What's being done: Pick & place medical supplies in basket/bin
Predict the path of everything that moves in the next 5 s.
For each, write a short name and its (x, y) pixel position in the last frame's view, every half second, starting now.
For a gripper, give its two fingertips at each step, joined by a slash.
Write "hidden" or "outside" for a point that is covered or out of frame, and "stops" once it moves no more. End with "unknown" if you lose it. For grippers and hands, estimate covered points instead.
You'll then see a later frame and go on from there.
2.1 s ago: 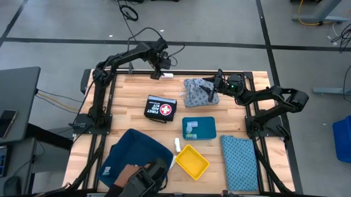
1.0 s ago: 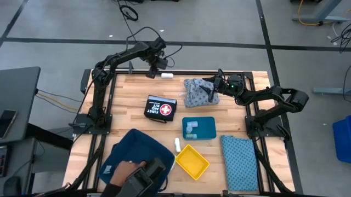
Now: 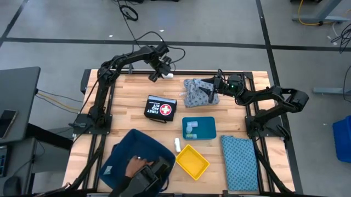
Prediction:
white gauze roll: (167, 76) (168, 76) (168, 76) (169, 76) (169, 77) (169, 78) (177, 71) (185, 64) (194, 59) (204, 58) (214, 56)
robot's left gripper: (167, 74)/(164, 78) (166, 76)/(163, 81) (167, 74)/(164, 79) (169, 73)/(166, 78) (167, 76)/(166, 79) (165, 77)/(165, 77) (167, 73)/(167, 73) (176, 68)/(176, 69) (196, 56)/(196, 56) (208, 43)/(209, 43) (215, 53)/(215, 53)

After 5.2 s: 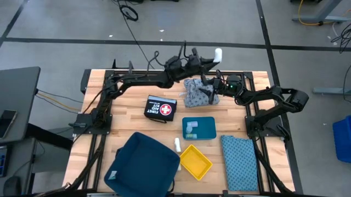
white gauze roll: (218, 56) (205, 67) (191, 78) (187, 103) (187, 127) (188, 139) (189, 148) (190, 156) (191, 156) (193, 163) (195, 167)
robot's left gripper: (217, 59)/(217, 59) (203, 64)/(204, 65) (189, 77)/(190, 77) (186, 105)/(186, 106) (183, 129)/(183, 130) (188, 145)/(188, 145) (187, 151)/(187, 151) (186, 154)/(186, 154) (189, 152)/(186, 155) (191, 151)/(186, 155) (193, 140)/(189, 145)

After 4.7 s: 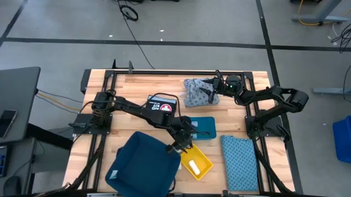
large dark blue bin: (143, 165) (143, 165) (143, 165) (143, 164) (143, 161) (142, 157) stops
robot's left gripper: (193, 148)/(188, 152) (191, 138)/(187, 142) (170, 146)/(170, 146) (160, 142)/(160, 142) (146, 134)/(146, 134) (136, 128)/(136, 128) (155, 124)/(155, 124) (186, 134)/(186, 134) (178, 114)/(178, 114) (176, 100)/(176, 100) (175, 94)/(175, 94)
robot's right gripper: (199, 88)/(202, 81) (199, 88)/(202, 81) (199, 88)/(202, 81) (199, 88)/(202, 81) (199, 88)/(202, 81) (199, 88)/(202, 81) (197, 91)/(200, 84) (196, 93)/(198, 86) (194, 99)/(195, 91) (191, 111)/(191, 103) (187, 127)/(185, 119)

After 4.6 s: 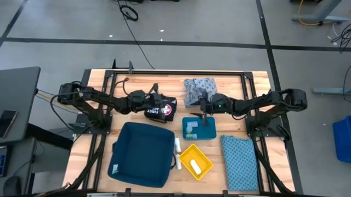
white gauze roll: (195, 167) (195, 167) (195, 167) (195, 167) (195, 167) (195, 167) (196, 167) (198, 166) (200, 165) (205, 163) (210, 161)
yellow tray: (196, 162) (196, 162) (196, 162) (196, 162) (196, 162) (196, 162) (197, 162) (197, 162) (198, 162) (201, 160) (206, 158)
robot's right gripper: (190, 113)/(190, 105) (188, 132)/(185, 123) (195, 148)/(193, 143) (203, 154)/(202, 144) (205, 157)/(204, 149) (205, 160)/(204, 158) (205, 167)/(205, 167) (207, 164)/(207, 164) (210, 160)/(210, 160) (214, 159)/(214, 159) (218, 156)/(218, 156)

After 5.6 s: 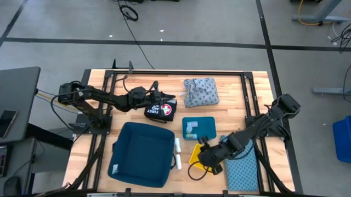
white gauze roll: hidden (212, 158) hidden hidden hidden hidden (213, 153) (214, 153) (215, 151) (216, 150) hidden
yellow tray: (206, 159) (207, 159) (208, 158) (212, 156) (212, 154) (212, 152) (212, 150) (212, 150) (213, 149) stops
robot's right gripper: (200, 159)/(198, 155) (190, 158)/(184, 150) (185, 157)/(180, 151) (184, 166)/(177, 160) (184, 167)/(177, 162) (182, 165)/(177, 162) (181, 163)/(179, 161) (189, 164)/(183, 157) (190, 161)/(185, 154) (191, 158)/(187, 152) (190, 156)/(189, 156)

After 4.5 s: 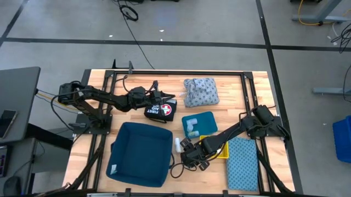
robot's right gripper: (191, 158)/(187, 152) (190, 156)/(189, 156) (188, 156)/(188, 156) (191, 152)/(190, 152) (206, 146)/(206, 146) (212, 145)/(211, 144) (210, 149)/(208, 142) (206, 146)/(204, 139) (188, 151)/(185, 145) (186, 151)/(180, 144) (183, 148)/(177, 142)

